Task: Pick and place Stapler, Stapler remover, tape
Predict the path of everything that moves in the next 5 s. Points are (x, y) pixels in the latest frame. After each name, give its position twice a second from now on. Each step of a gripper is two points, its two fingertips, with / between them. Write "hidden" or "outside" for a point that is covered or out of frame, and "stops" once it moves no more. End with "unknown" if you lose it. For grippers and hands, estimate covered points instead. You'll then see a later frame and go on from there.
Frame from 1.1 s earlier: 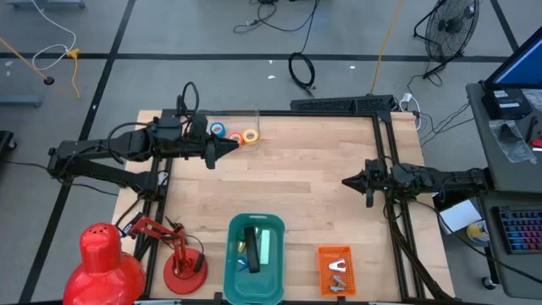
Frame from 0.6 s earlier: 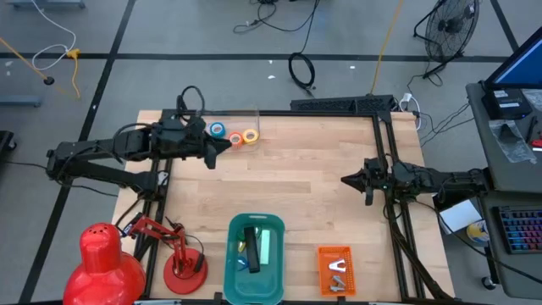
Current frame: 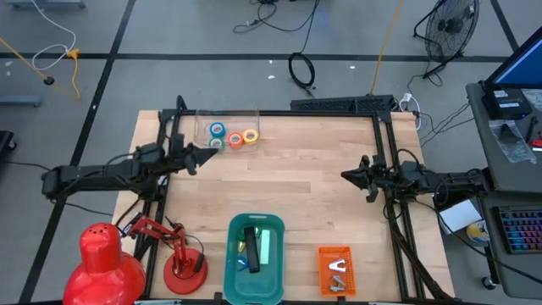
robot's left gripper: (219, 150)/(219, 150) (214, 154)/(214, 154) (215, 161)/(216, 161) (215, 161)/(216, 161) (215, 161)/(216, 161) (215, 161)/(216, 161) (213, 153)/(213, 154) (216, 164)/(216, 165) (217, 169)/(217, 171) stops

